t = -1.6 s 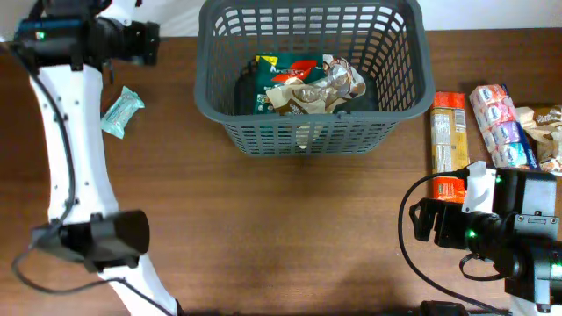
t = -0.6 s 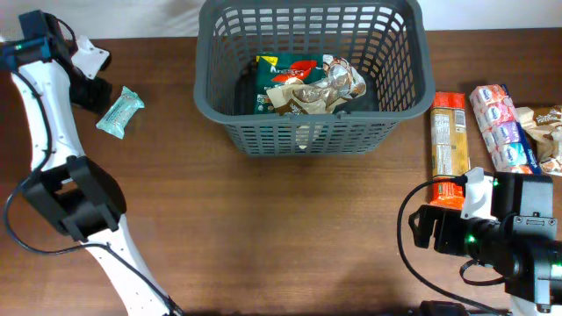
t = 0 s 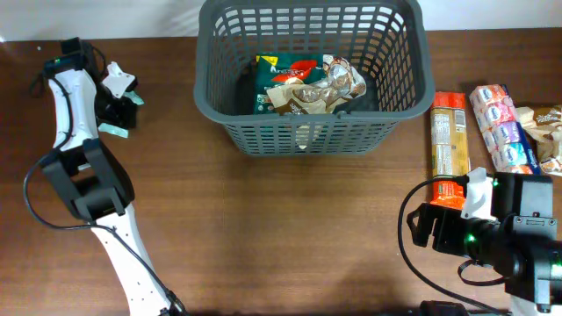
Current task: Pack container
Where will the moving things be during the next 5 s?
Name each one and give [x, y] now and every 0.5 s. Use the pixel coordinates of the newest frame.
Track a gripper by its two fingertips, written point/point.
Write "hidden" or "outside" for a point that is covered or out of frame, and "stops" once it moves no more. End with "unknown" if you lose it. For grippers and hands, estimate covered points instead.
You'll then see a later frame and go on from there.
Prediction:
small teal packet: [120, 111] [111, 84] [102, 57] [173, 65] [244, 73] [300, 83] [293, 101] [287, 119] [283, 130] stops
robot's left gripper: [114, 117]/[136, 123] [127, 124]/[128, 124] [104, 60]/[106, 60] [205, 9]/[207, 10] [297, 51]/[298, 52] [286, 71]/[302, 91] [264, 46]/[293, 70] [158, 26]/[205, 41] [57, 89]/[112, 76] [52, 92]/[107, 77] [51, 92]/[107, 77]
robot's right gripper: [409, 218]/[457, 228] [409, 218]/[455, 228] [408, 218]/[455, 228] [408, 217]/[455, 228] [408, 218]/[454, 229] [408, 220]/[454, 231] [430, 193]/[481, 205] [465, 147]/[526, 159] [459, 143]/[510, 156] [463, 139]/[507, 151] [436, 149]/[475, 158]

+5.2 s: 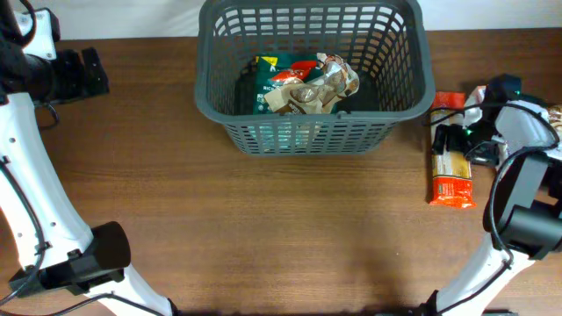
orange spaghetti pack: [450, 149] [454, 149] [484, 118] [511, 60] [407, 49] [317, 56] [303, 78] [296, 95] stops
robot's right gripper: [432, 153]/[469, 161] [445, 159]/[454, 161] [457, 144]/[463, 147] [519, 65]/[528, 66] [399, 58]/[405, 51] [333, 61]/[335, 54] [319, 75]/[328, 47] [410, 30]/[457, 4] [528, 84]/outside [498, 134]/[533, 146] [497, 136]/[535, 144]

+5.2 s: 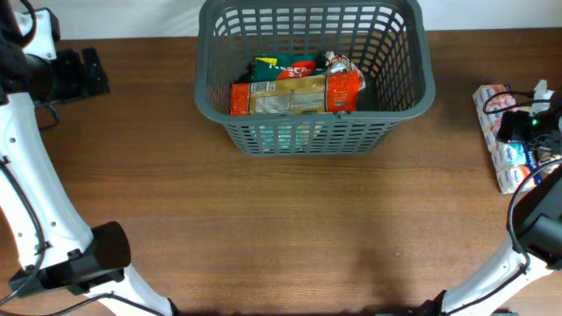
multicolour tissue multipack: [507, 138] [497, 138] [518, 84] [481, 37] [336, 31] [305, 59] [301, 74] [294, 74] [289, 73] stops
beige and brown pouch: [548, 139] [548, 139] [548, 139] [548, 139] [548, 139] [548, 139] [548, 139] [548, 139] [548, 139] [548, 139] [550, 124]
robot's right gripper: [499, 137]/[537, 145] [495, 153]/[509, 156] [505, 97]/[515, 102] [475, 19]/[491, 13] [348, 43]/[354, 30] [325, 76]/[328, 66] [328, 64]/[346, 39] [516, 20]/outside [547, 94]/outside [547, 127]/outside [535, 146]/outside

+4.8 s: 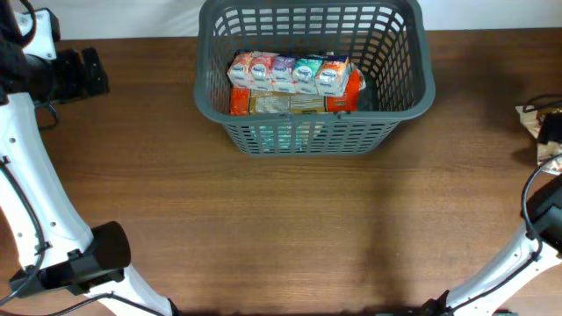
beige and brown pouch: [548, 139] [552, 102] [556, 64] [514, 22] [360, 28] [324, 47] stops
robot's right gripper: [545, 140]/outside [550, 149]/[555, 151] [530, 121]/[530, 121] outside [348, 21]/[356, 13] [349, 50]/[349, 49] [371, 31]/[385, 22] [491, 41]/[524, 33] [477, 141]/[524, 141] [464, 144]/[520, 144] [470, 122]/[530, 122]

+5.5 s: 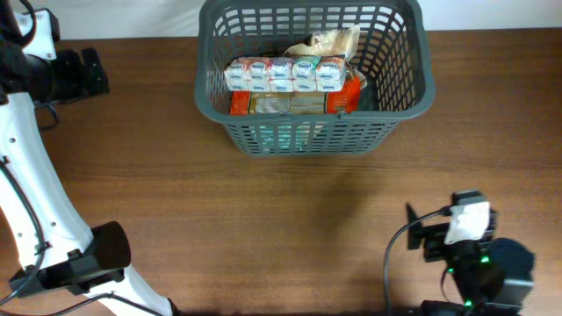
robot's left gripper: [52, 93]/[107, 78] [52, 93]/[107, 78] [52, 93]/[107, 78] [52, 93]/[107, 78] [51, 94]/[106, 79] [45, 71]/[119, 66] [117, 147]/[174, 148] [144, 186]/[194, 189] [151, 194]/[199, 197] stops
robot's right gripper: [416, 199]/[468, 191] [382, 212]/[426, 196] stops

